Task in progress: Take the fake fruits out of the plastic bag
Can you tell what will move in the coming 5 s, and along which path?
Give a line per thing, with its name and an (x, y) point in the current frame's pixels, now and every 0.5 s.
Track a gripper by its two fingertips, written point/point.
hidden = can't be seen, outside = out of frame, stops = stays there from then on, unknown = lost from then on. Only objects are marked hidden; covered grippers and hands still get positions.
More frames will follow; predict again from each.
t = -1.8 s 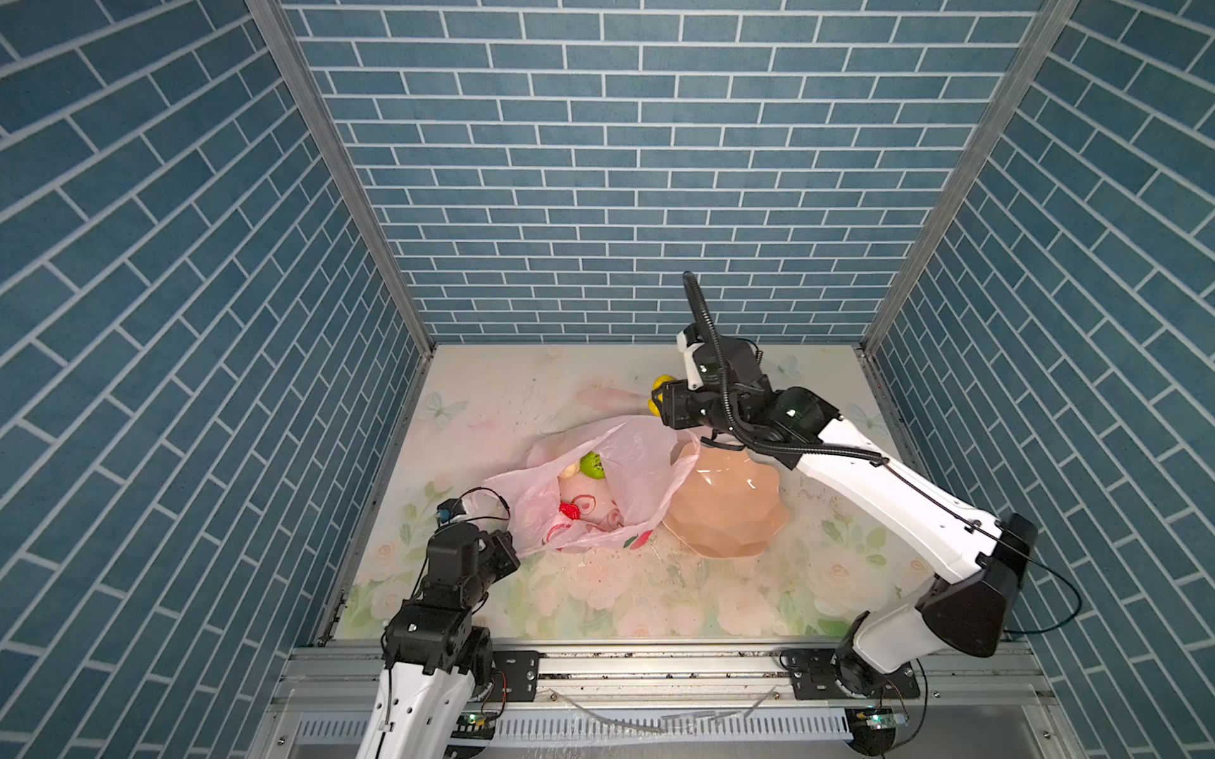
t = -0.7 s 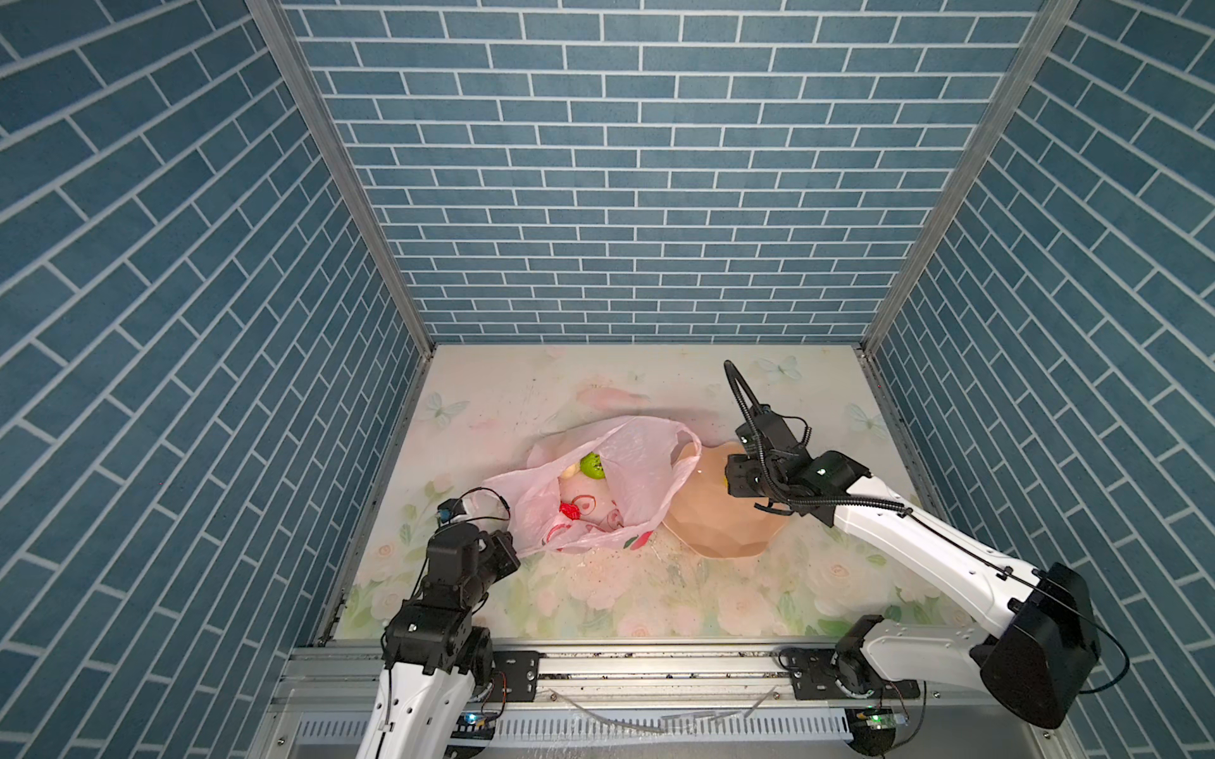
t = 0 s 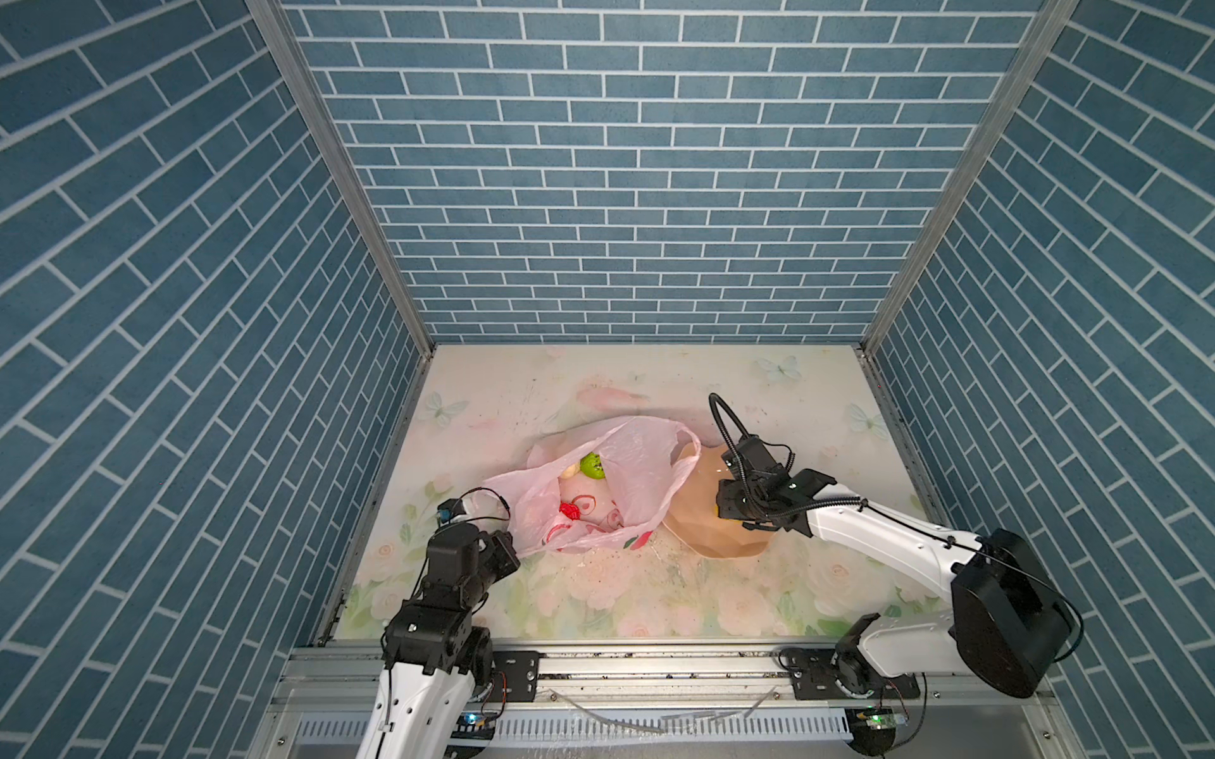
right gripper: (727, 514)/(729, 486) (723, 516)/(725, 488) (718, 517)/(721, 489) (714, 515)/(718, 486) (713, 517)/(716, 486) (711, 519)/(714, 487) (710, 521)/(712, 487) (711, 501)/(711, 466) (703, 478)/(700, 440) (623, 483)/(613, 448) (587, 496)/(574, 464)

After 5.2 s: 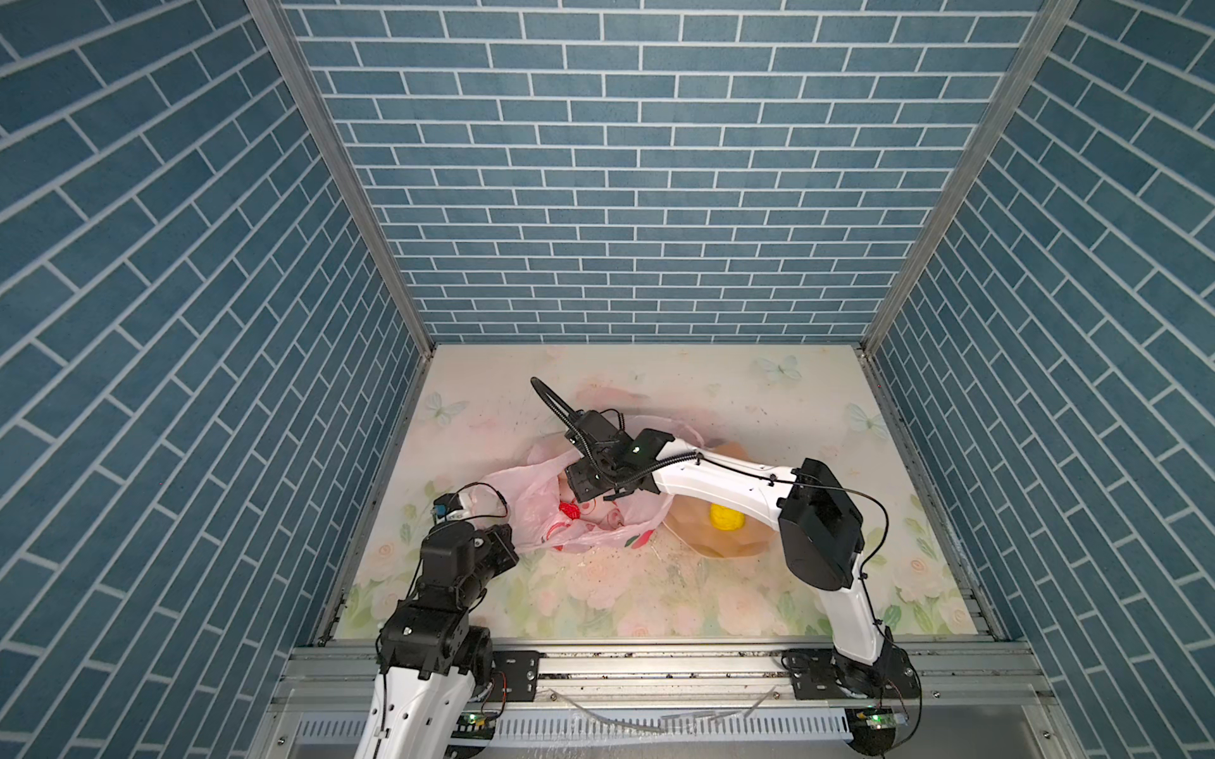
beige fake fruit: hidden hidden hidden hidden hidden (556, 461) (562, 465) (564, 464) (568, 466) (575, 473) (581, 471)
right gripper: (579, 499)/(566, 469) (564, 490)/(551, 461) (560, 488)/(547, 461) (556, 484)/(543, 459) (556, 480)/(543, 455) (560, 474)/(549, 452) (568, 478)/(554, 455) (571, 477)/(557, 453) (575, 479)/(560, 454) (582, 486)/(566, 461) (590, 484)/(572, 460)

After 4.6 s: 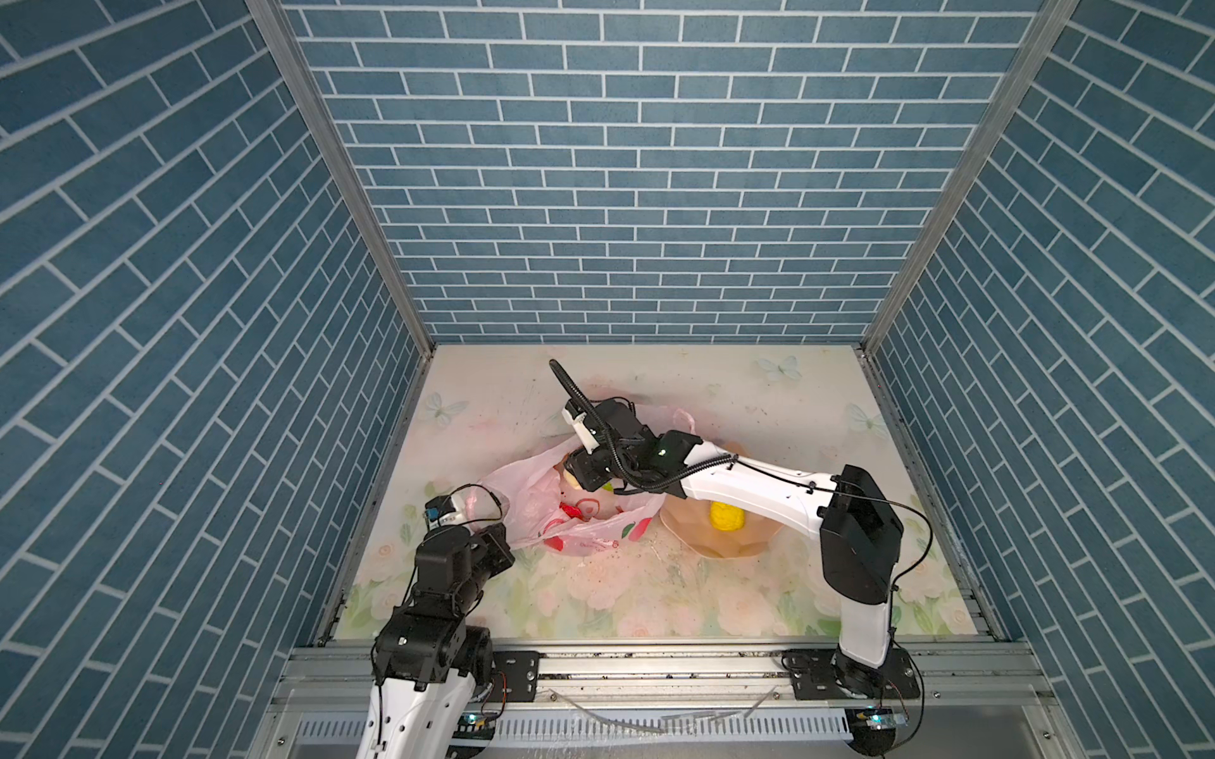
beige fake fruit: (577, 474) (583, 470) (589, 458) (611, 423) (675, 398) (723, 408) hidden hidden hidden hidden hidden
right gripper: (585, 488)/(568, 463) (591, 483)/(573, 459) (598, 471)/(579, 446) (619, 436)/(600, 409) (680, 414)/(666, 384) (731, 437)/(722, 405) (744, 481)/(740, 452) (747, 504)/(745, 475) (739, 503)/(737, 474) (732, 503)/(730, 474) (727, 504)/(726, 474)

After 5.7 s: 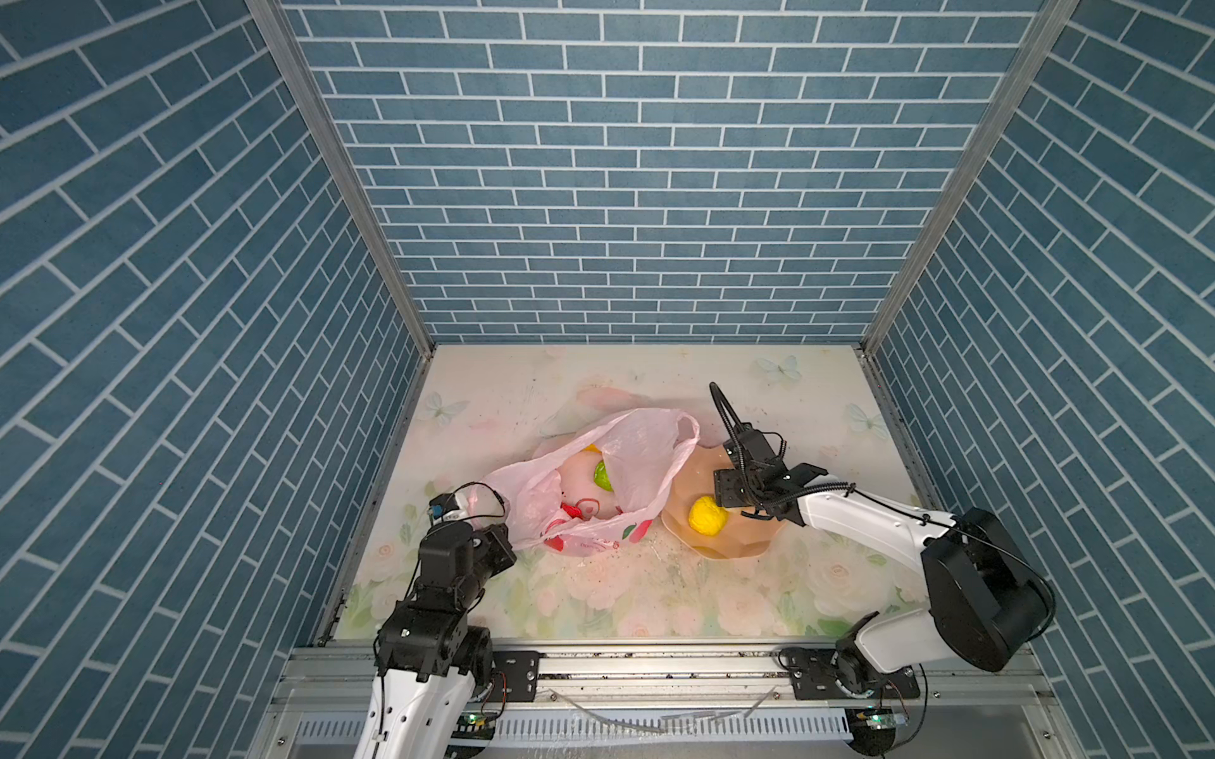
green and yellow fake fruit: (604, 469) (604, 469) (604, 469) (604, 469) hidden hidden hidden (604, 472) (607, 474) (612, 482) (618, 491)
left gripper: (492, 516)/(497, 520) (495, 512)/(500, 515) (500, 508)/(506, 512) (504, 506)/(510, 510) (507, 505)/(513, 509) (508, 505)/(513, 509) (509, 507)/(514, 511) (509, 509)/(514, 512) (509, 502)/(514, 506) (513, 499)/(519, 503) (520, 498)/(526, 502)
right gripper: (721, 507)/(721, 472) (729, 484)/(726, 447) (701, 461)/(690, 423) (615, 500)/(597, 470) (609, 540)/(591, 512) (606, 540)/(588, 513) (579, 504)/(561, 479) (577, 484)/(558, 461) (588, 484)/(569, 461) (600, 496)/(581, 473) (606, 506)/(587, 483)

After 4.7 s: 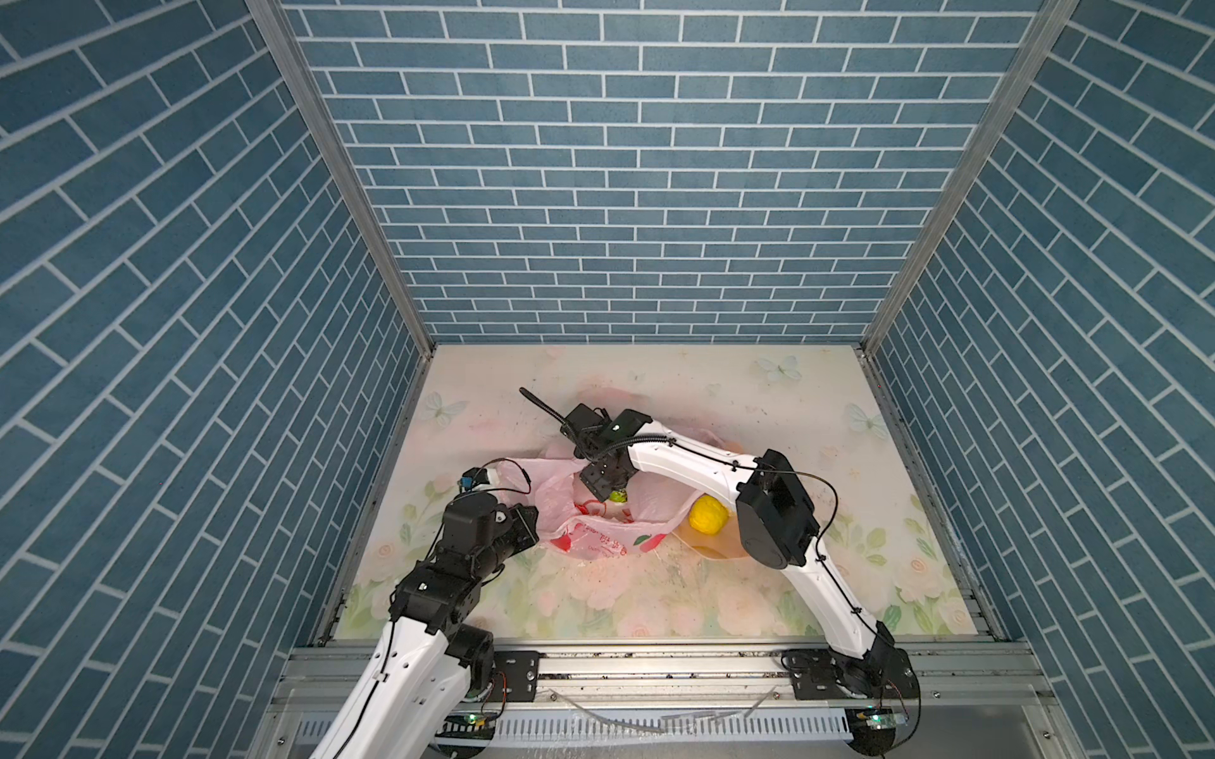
green and yellow fake fruit: (615, 486) (619, 493) (617, 492) (614, 491) (601, 486) (590, 483) (592, 485) (596, 488) (599, 475) (602, 462) (653, 446)
right gripper: (604, 501)/(583, 478) (607, 509)/(589, 486) (606, 506)/(587, 484) (604, 503)/(583, 480) (591, 498)/(572, 473) (582, 494)/(564, 469) (583, 495)/(567, 471) (585, 495)/(572, 473) (591, 482)/(577, 459) (596, 469)/(582, 445) (647, 453)/(636, 427)

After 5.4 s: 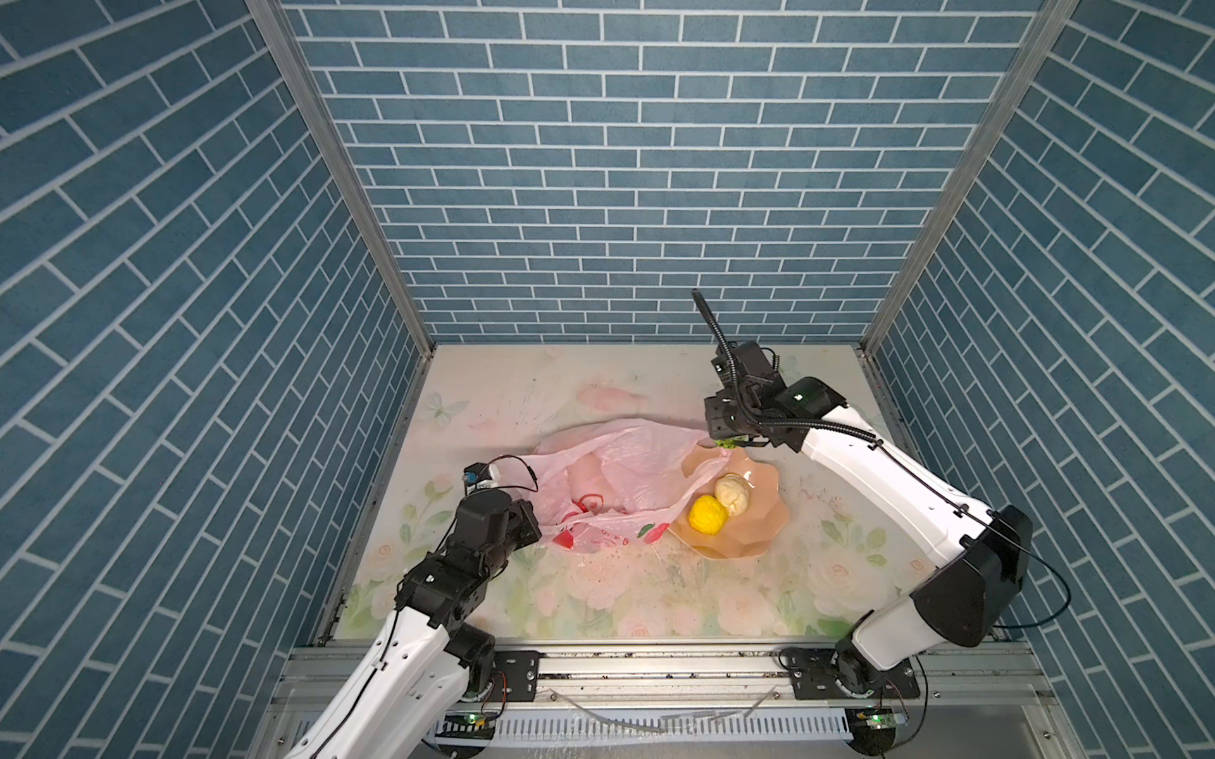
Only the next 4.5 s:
green and yellow fake fruit: (727, 433) (782, 454) (746, 459) (724, 463) (714, 469) (708, 476) stops
left gripper: (518, 495)/(524, 499) (514, 490)/(520, 493) (504, 492)/(510, 496) (499, 493)/(505, 497) (499, 492)/(508, 497) (497, 490)/(514, 497) (486, 478)/(518, 484) (497, 459)/(529, 465) (522, 456)/(553, 465) (529, 489)/(556, 499)
right gripper: (720, 438)/(714, 410) (773, 457)/(769, 427) (739, 463)/(735, 435) (716, 465)/(710, 439) (708, 468)/(700, 444) (704, 474)/(697, 450) (702, 476)/(693, 448) (716, 468)/(710, 436) (744, 460)/(746, 424) (748, 461)/(750, 423)

